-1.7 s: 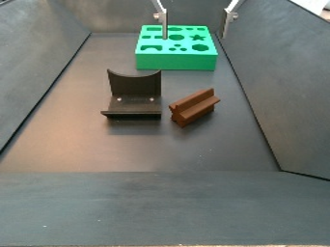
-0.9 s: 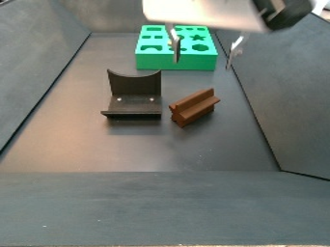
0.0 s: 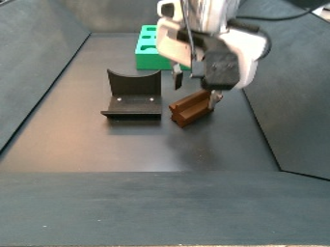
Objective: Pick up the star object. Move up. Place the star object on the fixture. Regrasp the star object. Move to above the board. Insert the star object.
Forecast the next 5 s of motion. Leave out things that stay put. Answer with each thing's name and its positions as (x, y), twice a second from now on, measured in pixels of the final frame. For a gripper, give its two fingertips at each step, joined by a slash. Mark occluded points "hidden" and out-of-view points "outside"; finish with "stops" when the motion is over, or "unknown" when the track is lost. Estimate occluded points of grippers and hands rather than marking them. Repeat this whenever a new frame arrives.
brown star-shaped peg: (194, 107) (194, 107) (193, 107) (194, 107) (195, 100) (196, 84) (199, 61) (201, 35) (190, 33) (170, 48) (150, 62)
gripper: (178, 89)/(208, 105) (182, 102)/(210, 119) (190, 106)/(202, 114) (191, 107)/(203, 114) (190, 103)/(203, 110) (193, 86)/(207, 93) (195, 65)/(210, 72) (199, 38)/(216, 45) (184, 47)/(202, 52) (162, 58)/(180, 61) (141, 65)/(159, 67)

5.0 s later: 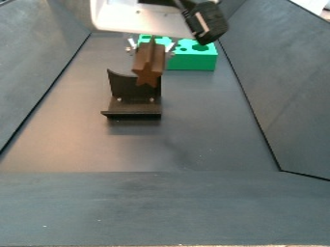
brown star-shaped peg: (150, 62) (132, 37) (130, 27) (133, 35) (134, 57) (133, 82) (132, 85) stops
gripper: (141, 65)/(159, 67) (121, 43)/(140, 44) (122, 23)/(142, 24) (122, 22)/(142, 23) (125, 51)/(143, 51) (125, 80)/(141, 79) (124, 81)/(141, 81) (111, 68)/(149, 68) (106, 40)/(148, 39) (107, 8)/(150, 6) (108, 8)/(150, 5)

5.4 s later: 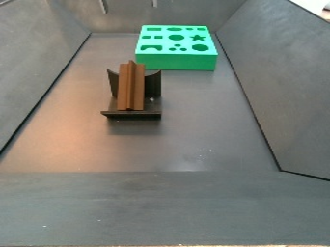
brown star-shaped peg: (131, 86) (131, 86) (131, 86) (131, 86) (131, 86) (131, 86) (131, 86) (131, 85) (131, 81) (126, 60) (120, 33)
gripper: (108, 11)/(151, 6) (107, 11)/(151, 7) (108, 9)/(153, 6) (107, 6)/(154, 4) (108, 12)/(155, 9) (115, 47)/(157, 43) (117, 72)/(156, 69) (117, 84)/(154, 81) (127, 83)/(144, 82) (118, 58)/(136, 58) (112, 28)/(131, 27)

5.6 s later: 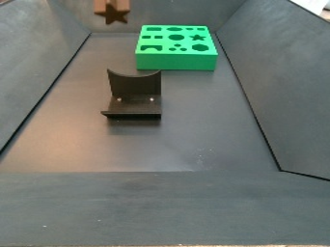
brown star-shaped peg: (112, 2) hidden hidden hidden hidden (189, 0) (190, 3) (195, 8) (198, 15) (199, 18) (199, 21)
gripper: outside outside outside outside outside outside outside (192, 1)/(204, 2) (194, 10)/(205, 11) (196, 13)/(207, 14) (196, 13)/(207, 15)

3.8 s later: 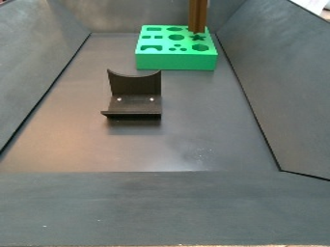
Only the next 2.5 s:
brown star-shaped peg: (198, 13) (199, 17) (200, 21) (198, 21) (197, 24) (196, 28)
gripper: (193, 6)/(205, 7) (194, 13)/(206, 14) (196, 13)/(207, 14) (196, 13)/(206, 15) (193, 17)/(203, 19) (193, 23)/(203, 25)

